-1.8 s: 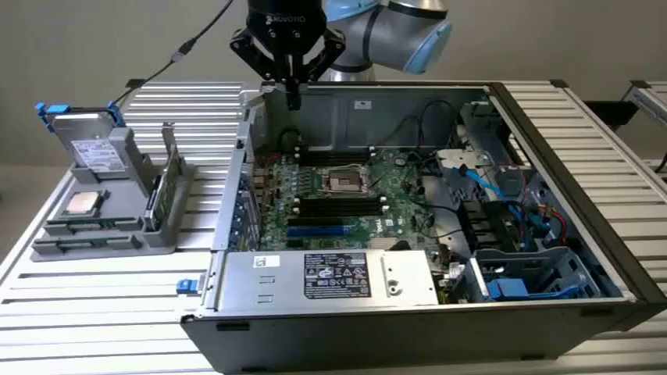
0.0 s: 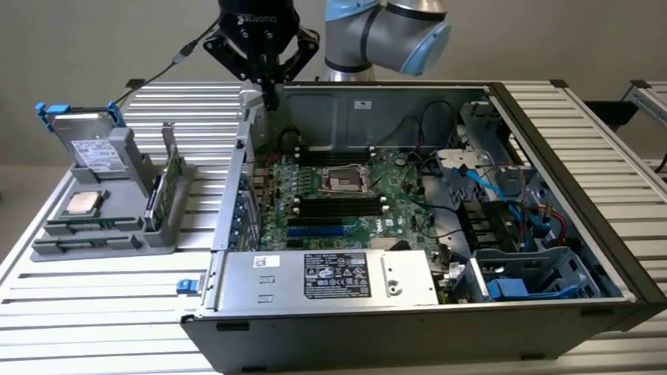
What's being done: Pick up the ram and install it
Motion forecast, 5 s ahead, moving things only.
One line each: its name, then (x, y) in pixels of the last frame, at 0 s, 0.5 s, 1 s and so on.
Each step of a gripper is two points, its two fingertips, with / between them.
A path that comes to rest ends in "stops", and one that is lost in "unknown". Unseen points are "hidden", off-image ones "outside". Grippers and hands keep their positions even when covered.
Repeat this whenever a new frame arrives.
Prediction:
gripper: (271, 105)/(271, 105) (254, 106)/(254, 106) (236, 106)/(236, 106) (219, 109)/(218, 109) (202, 113)/(202, 113) (182, 117)/(181, 117) (166, 119)/(166, 119) (149, 121)/(149, 121) (132, 123)/(132, 123) (115, 125)/(115, 125) (98, 127)/(97, 127)

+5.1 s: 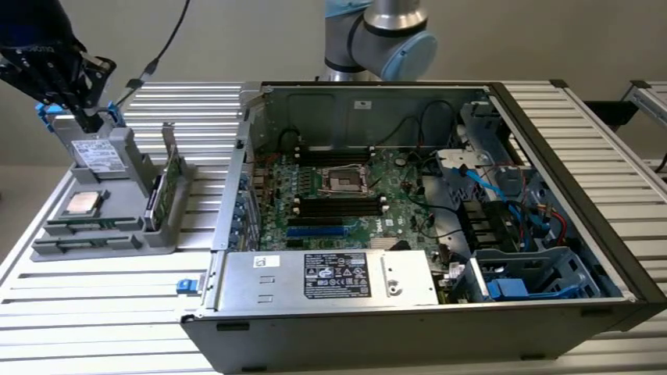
gripper: (94, 128)/(94, 128) (77, 129)/(77, 129) (61, 131)/(60, 131) (47, 134)/(46, 134) stops

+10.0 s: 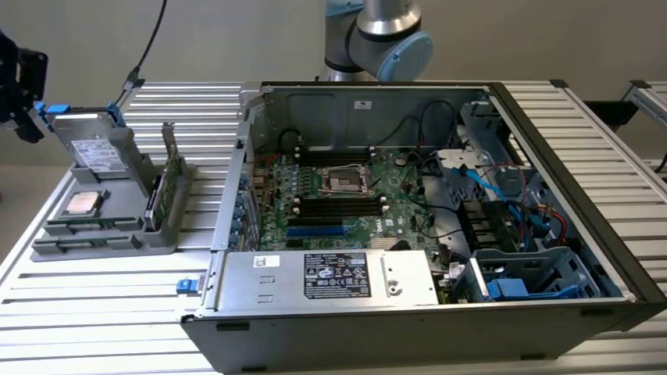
gripper: (34, 138)/(34, 138) (34, 138)/(34, 139) (34, 138)/(34, 139) (34, 139)/(34, 139) (34, 139)/(34, 139) (34, 139)/(34, 139) (35, 139)/(34, 139) (35, 139)/(35, 139) (37, 136)/(33, 143) (38, 133)/(31, 146) (39, 139)/(32, 152)

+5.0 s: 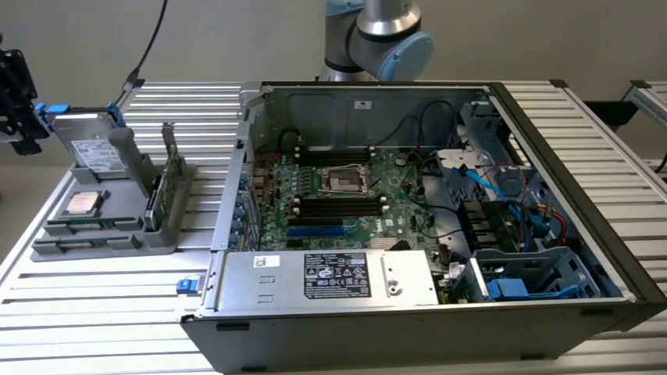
gripper: (39, 139)/(32, 152) (34, 150)/(26, 164) (34, 157)/(27, 172) (38, 163)/(30, 178) (41, 169)/(34, 184) (45, 174)/(38, 189) (49, 180)/(43, 195) (54, 186)/(49, 201) (58, 193)/(53, 207) (62, 199)/(58, 214) (67, 203)/(62, 218)

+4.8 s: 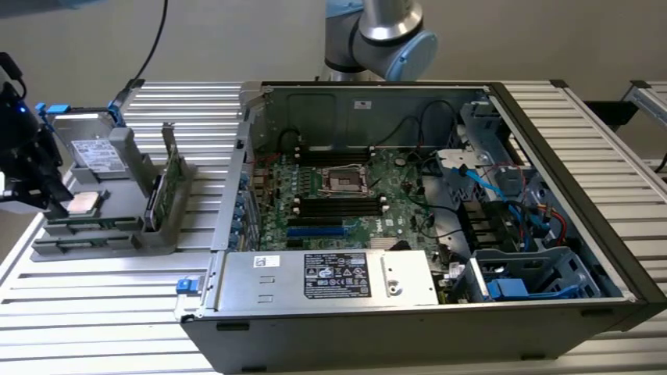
gripper: (65, 201)/(60, 216) (69, 206)/(64, 220) (72, 210)/(68, 224) (75, 213)/(71, 228) (78, 217)/(74, 232) (81, 221)/(78, 235) (84, 224)/(81, 239) (87, 228)/(84, 242) (90, 231)/(87, 246) stops

